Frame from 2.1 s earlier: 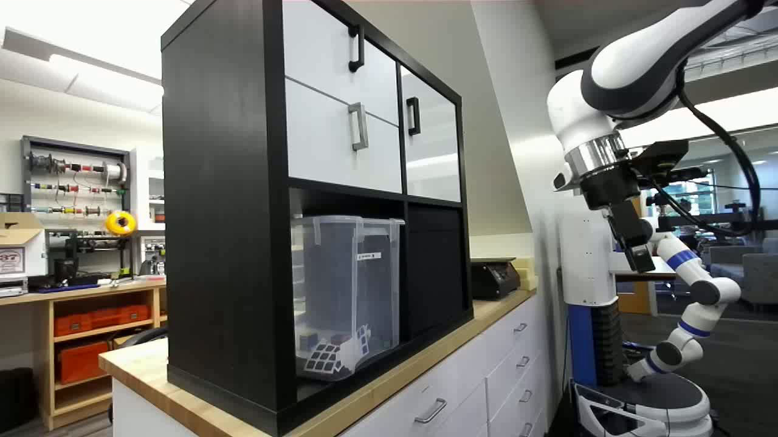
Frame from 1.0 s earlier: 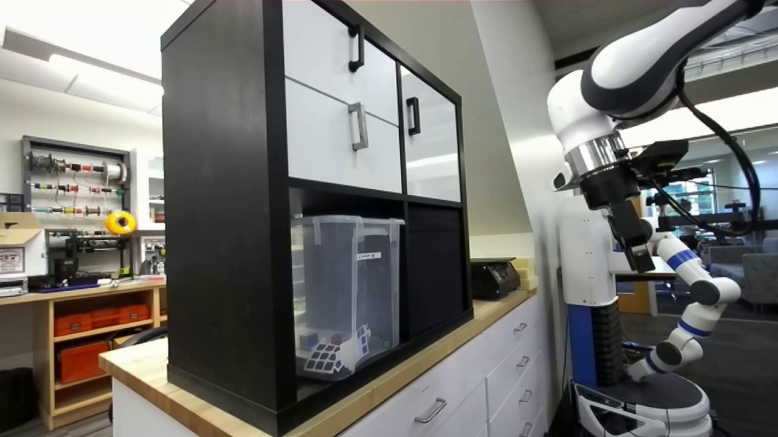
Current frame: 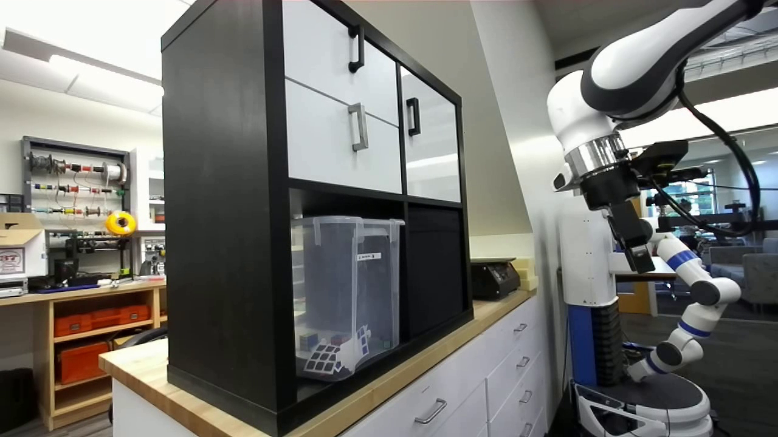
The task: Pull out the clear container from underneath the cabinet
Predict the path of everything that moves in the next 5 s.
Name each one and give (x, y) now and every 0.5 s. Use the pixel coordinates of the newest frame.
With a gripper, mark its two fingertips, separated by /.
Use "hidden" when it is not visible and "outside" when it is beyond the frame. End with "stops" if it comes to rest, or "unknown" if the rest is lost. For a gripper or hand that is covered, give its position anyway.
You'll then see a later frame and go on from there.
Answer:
gripper: (639, 270)/(646, 272) (632, 270)/(642, 273) (589, 266)/(611, 269) (536, 242)/(566, 244) (517, 230)/(550, 232) (516, 230)/(550, 232) (498, 224)/(535, 229) (463, 217)/(501, 229) (429, 220)/(461, 239) (395, 203)/(422, 224) (373, 193)/(396, 216)

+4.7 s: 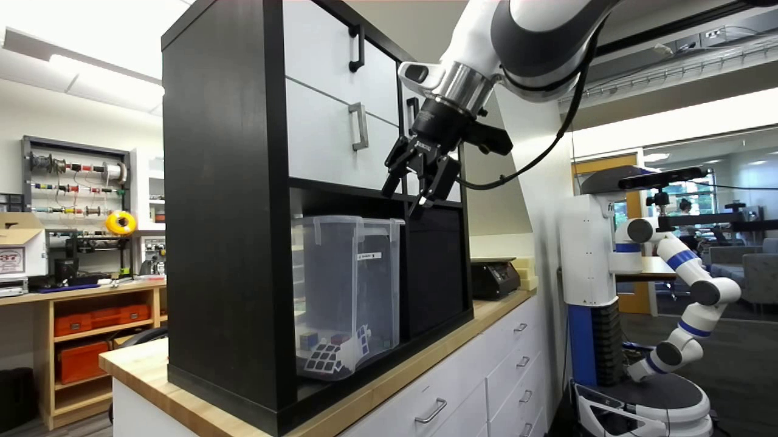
clear plastic container: (338, 295) (338, 295) (338, 295) (338, 295) (338, 295) (338, 295) (337, 295) (337, 295) (342, 296) (353, 297) (365, 298)
gripper: (386, 197)/(411, 219) (367, 194)/(388, 218) (349, 192)/(369, 220) (339, 203)/(360, 234) (330, 210)/(352, 243) (321, 218)/(343, 250) (325, 224)/(336, 241) (327, 227)/(335, 239) (335, 227)/(343, 238) (359, 226)/(367, 234) (389, 224)/(396, 231)

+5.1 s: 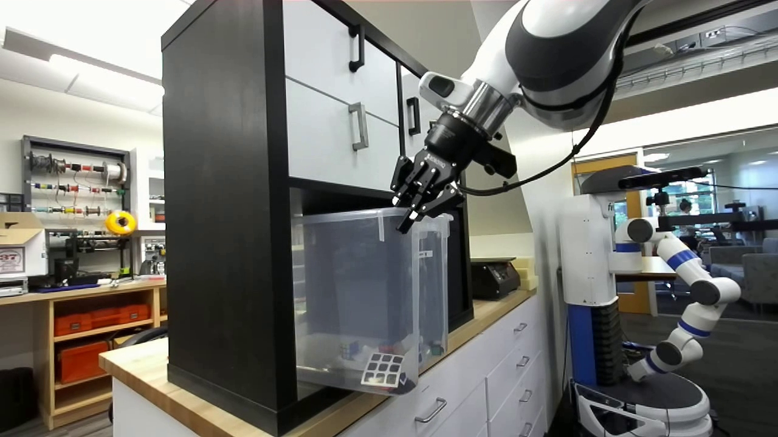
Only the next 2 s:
gripper: (391, 223)/(399, 231) (397, 193)/(416, 210) (409, 170)/(439, 193) (449, 163)/(472, 171) (488, 175)/(500, 177)

